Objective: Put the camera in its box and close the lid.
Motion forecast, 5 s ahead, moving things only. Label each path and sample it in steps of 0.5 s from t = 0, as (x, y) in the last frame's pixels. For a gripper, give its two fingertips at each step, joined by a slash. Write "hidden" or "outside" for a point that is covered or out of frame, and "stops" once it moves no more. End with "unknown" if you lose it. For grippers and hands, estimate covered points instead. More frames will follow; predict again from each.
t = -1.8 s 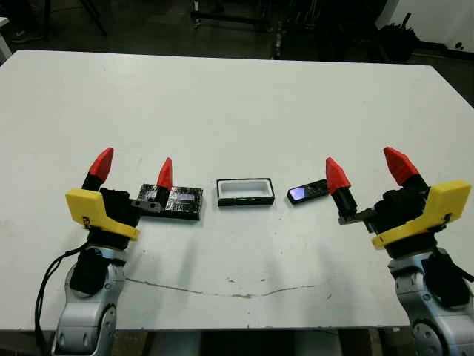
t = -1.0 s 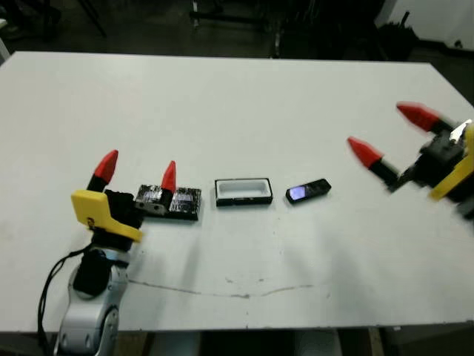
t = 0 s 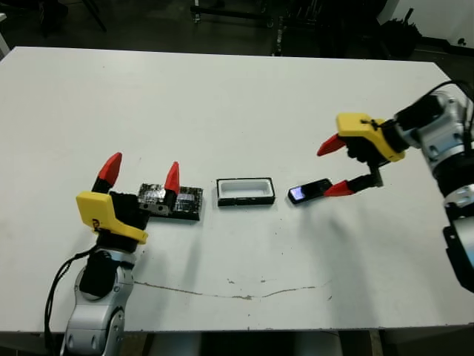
small black camera: (310, 191) (310, 191) (310, 191) (310, 193) (311, 194) (313, 184) (279, 151) (254, 157) (241, 171) (242, 176) (246, 183)
right gripper: (324, 194)/(317, 155) (309, 197)/(302, 168) (308, 206)/(302, 179) (307, 208)/(302, 187) (304, 203)/(301, 188) (303, 190)/(303, 176) (269, 157)/(272, 143) (244, 163)/(246, 149) (232, 177)/(234, 163) (232, 183)/(233, 169) (237, 191)/(237, 176)

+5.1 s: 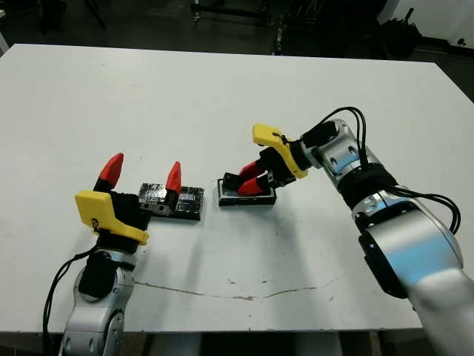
left gripper: (122, 154)/(178, 162) (123, 153)/(179, 162) (123, 153)/(179, 162) (123, 153)/(179, 162) (122, 140)/(177, 160) (137, 127)/(173, 169) (177, 151)/(173, 202) (185, 173)/(177, 222) (178, 177)/(171, 223) (169, 178)/(165, 222) (164, 185)/(164, 222)
right gripper: (238, 193)/(238, 178) (241, 193)/(241, 177) (252, 196)/(250, 175) (262, 182)/(262, 151) (284, 170)/(300, 135) (320, 192)/(346, 175) (349, 209)/(360, 207) (355, 208)/(359, 207) stops

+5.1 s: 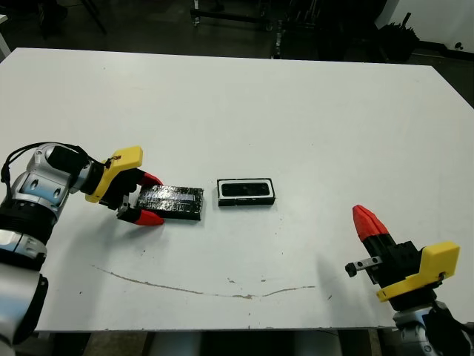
glossy black box lid: (169, 202) (174, 191) (180, 180) (196, 184) (210, 188) (218, 186) (227, 182) (233, 179) (243, 178) (246, 179) (248, 179)
left gripper: (164, 187)/(164, 222) (165, 181)/(170, 211) (167, 175)/(176, 201) (183, 178)/(190, 204) (197, 182)/(203, 208) (206, 181)/(212, 207) (215, 179)/(222, 205) (222, 178)/(229, 205) (232, 179)/(238, 206) (233, 179)/(238, 207) (236, 179)/(241, 207)
right gripper: (354, 207)/(358, 205) (352, 208)/(357, 205) (351, 208)/(355, 206) (347, 211)/(352, 208) (345, 213)/(350, 211) (345, 215)/(349, 213) (344, 216)/(349, 214) (344, 217)/(348, 215) (344, 219)/(348, 217) (341, 220)/(346, 217) (339, 220)/(344, 217)

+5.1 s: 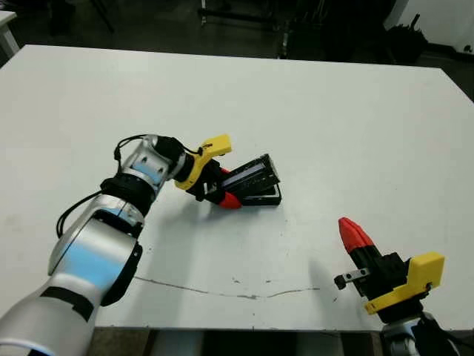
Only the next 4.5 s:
glossy black box lid: (248, 179) (248, 190) stops
left gripper: (236, 179)/(241, 207) (251, 178)/(261, 216) (252, 178)/(262, 217) (252, 159)/(268, 197) (233, 128)/(251, 164) (234, 139)/(251, 162) (236, 154)/(252, 162) (238, 174)/(242, 176) (220, 163)/(223, 165) (140, 107)/(144, 108)
right gripper: (339, 220)/(344, 217) (340, 215)/(344, 213) (340, 216)/(344, 214) (339, 216)/(343, 214) (336, 217)/(340, 215) (335, 217)/(340, 215) (335, 217)/(340, 215) (335, 217)/(339, 215) (339, 210)/(343, 209) (376, 174)/(381, 173)

